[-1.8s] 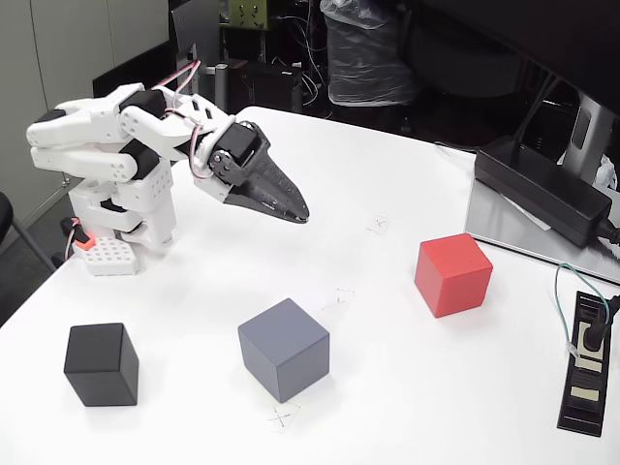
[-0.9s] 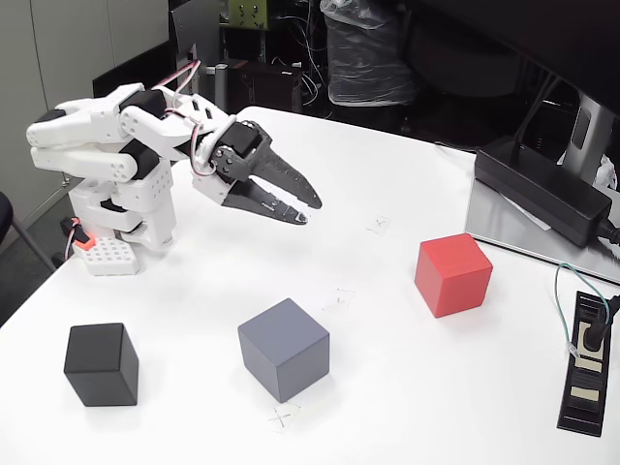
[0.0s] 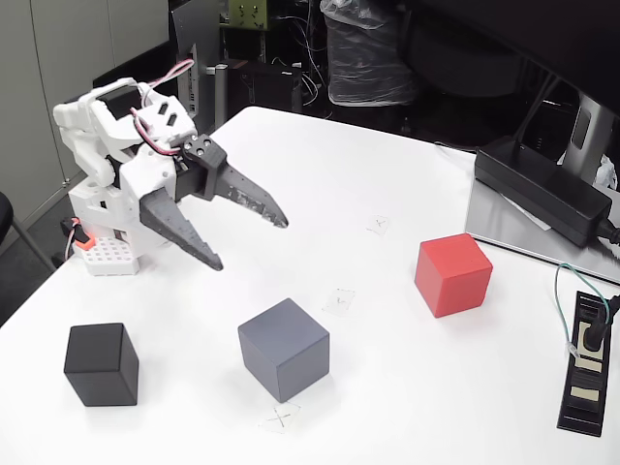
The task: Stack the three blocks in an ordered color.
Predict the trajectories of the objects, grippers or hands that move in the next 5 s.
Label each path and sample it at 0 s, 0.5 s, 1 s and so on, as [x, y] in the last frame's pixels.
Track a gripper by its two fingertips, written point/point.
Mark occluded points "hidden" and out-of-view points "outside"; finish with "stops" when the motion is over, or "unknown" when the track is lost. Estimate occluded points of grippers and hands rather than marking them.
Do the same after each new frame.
gripper: [228, 266]/[287, 231] [198, 291]/[259, 270] [199, 292]/[259, 272] [198, 300]/[258, 279] [214, 277]/[266, 250] [203, 248]/[258, 221] [195, 230]/[250, 204] [196, 232]/[251, 205] [218, 260]/[265, 230] [238, 300]/[298, 265] [242, 311]/[325, 261]

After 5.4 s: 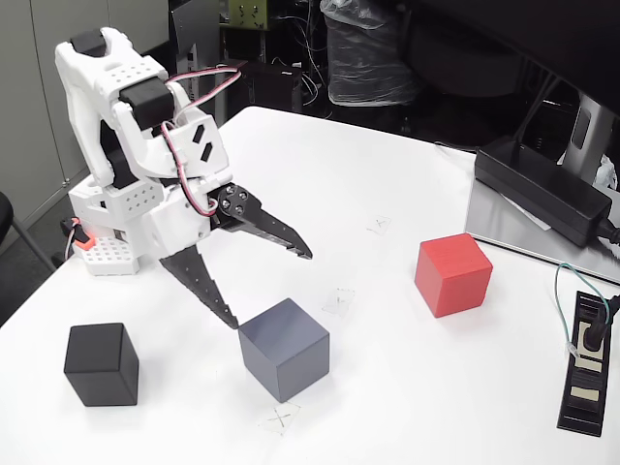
gray cube: [284, 349] [284, 349] [284, 349] [283, 354] [281, 366] [292, 365] [353, 293] [415, 202] [434, 215] [454, 227] [453, 231]
gripper: [238, 322]/[314, 274] [248, 344]/[321, 296] [253, 349]/[325, 301] [235, 368]/[308, 323] [241, 375]/[289, 346] [244, 373]/[291, 344] [321, 293]/[354, 259] [389, 189]/[405, 154] [416, 203]/[428, 167] [437, 231]/[448, 194] [442, 238]/[453, 201]

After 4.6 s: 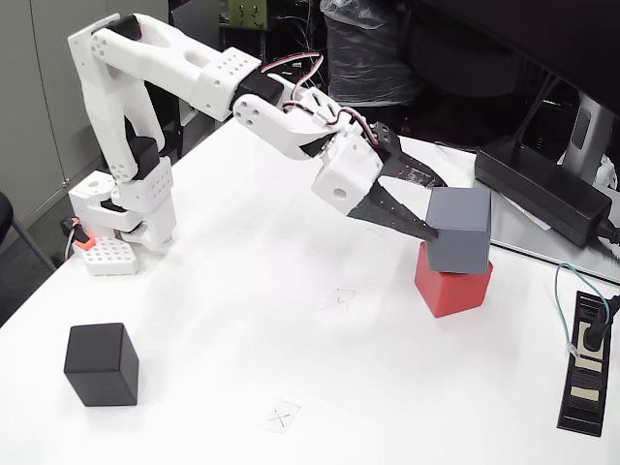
gripper: [441, 233]/[451, 196] [442, 238]/[453, 200] [441, 236]/[454, 189] [428, 196]/[446, 149] [287, 295]/[359, 244] [162, 285]/[247, 256] [36, 279]/[111, 274] [35, 327]/[106, 322] [50, 343]/[118, 334] [63, 365]/[131, 353] [65, 385]/[118, 377]

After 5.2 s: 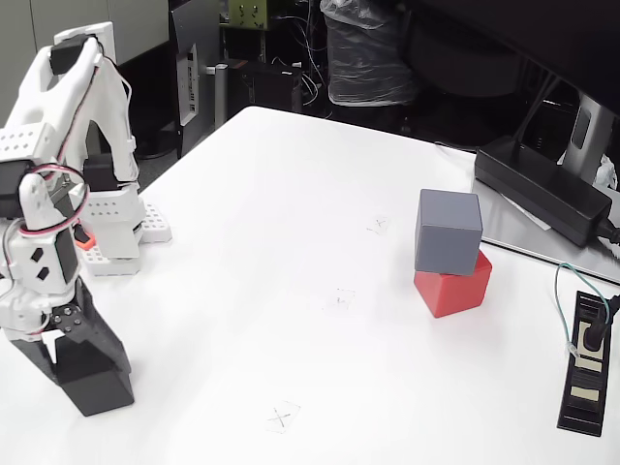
black cube: [94, 371] [155, 331] [239, 250] [323, 169] [393, 111] [409, 156] [431, 183] [449, 170] [454, 167] [461, 179] [460, 181]
gripper: [66, 386]/[118, 378] [113, 352]/[182, 332] [277, 154]/[328, 123] [361, 78]/[390, 51] [388, 108]/[406, 82] [408, 156]/[423, 131] [437, 195]/[448, 167] [451, 162]/[451, 138] [461, 168]/[460, 141] [463, 185]/[467, 154] [463, 185]/[467, 153]

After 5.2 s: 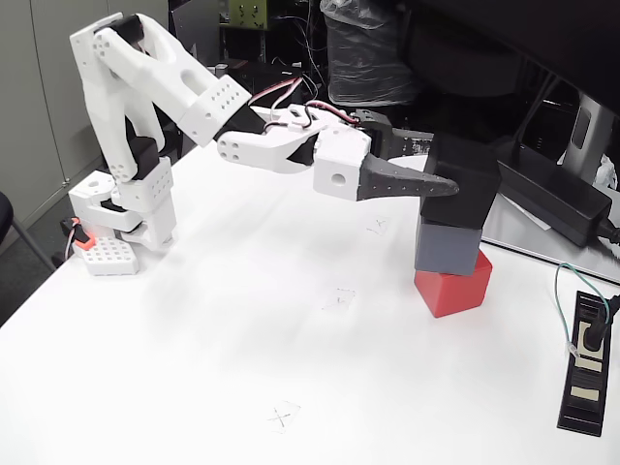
gripper: [462, 185]/[467, 153] [462, 185]/[467, 152] [460, 189]/[465, 155] [454, 188]/[462, 141] [435, 137]/[446, 97] [373, 97]/[376, 73] [356, 122]/[356, 121] [331, 186]/[331, 185] [313, 207]/[314, 206] [307, 213]/[307, 212] [307, 213]/[307, 212]

